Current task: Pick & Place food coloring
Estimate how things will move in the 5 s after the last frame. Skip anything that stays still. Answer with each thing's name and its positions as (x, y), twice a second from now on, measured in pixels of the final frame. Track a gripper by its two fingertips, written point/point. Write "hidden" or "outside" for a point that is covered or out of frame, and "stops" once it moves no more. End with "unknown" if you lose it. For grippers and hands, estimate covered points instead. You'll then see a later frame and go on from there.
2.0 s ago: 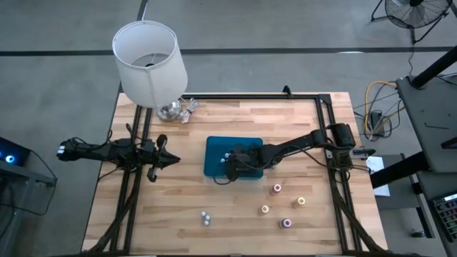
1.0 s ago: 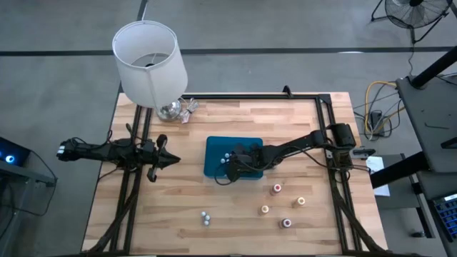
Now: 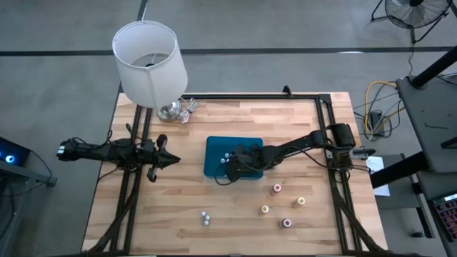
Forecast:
robot's right gripper: (234, 162)/(237, 159) (233, 163)/(236, 159) (235, 162)/(239, 158) (231, 164)/(234, 160) (225, 186)/(226, 179) (215, 207)/(214, 200) (216, 211)/(213, 204) (205, 207)/(203, 199) (200, 210)/(197, 202) (202, 217)/(198, 211) (203, 216)/(199, 210)

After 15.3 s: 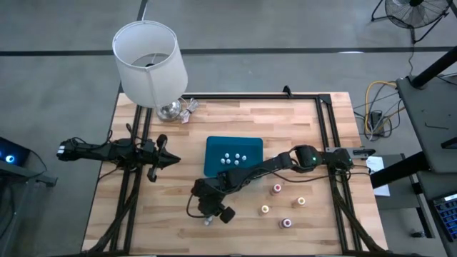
robot's right gripper: (206, 217)/(202, 213) (207, 217)/(203, 213) (206, 217)/(202, 213) (206, 218)/(203, 215) (205, 217)/(204, 216) (203, 215)/(202, 214) (201, 210)/(200, 209) (213, 200)/(210, 196) (222, 199)/(216, 193) stops

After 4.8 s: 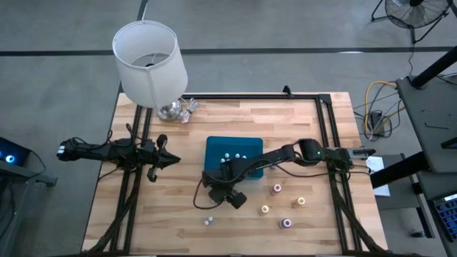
robot's right gripper: (224, 200)/(218, 194) (219, 200)/(213, 195) (219, 200)/(214, 195) (220, 201)/(215, 196) (219, 203)/(215, 199) (219, 200)/(216, 197) (219, 199)/(218, 198) (218, 191)/(218, 190) (218, 191)/(218, 190) (231, 187)/(230, 186) (236, 190)/(235, 189)

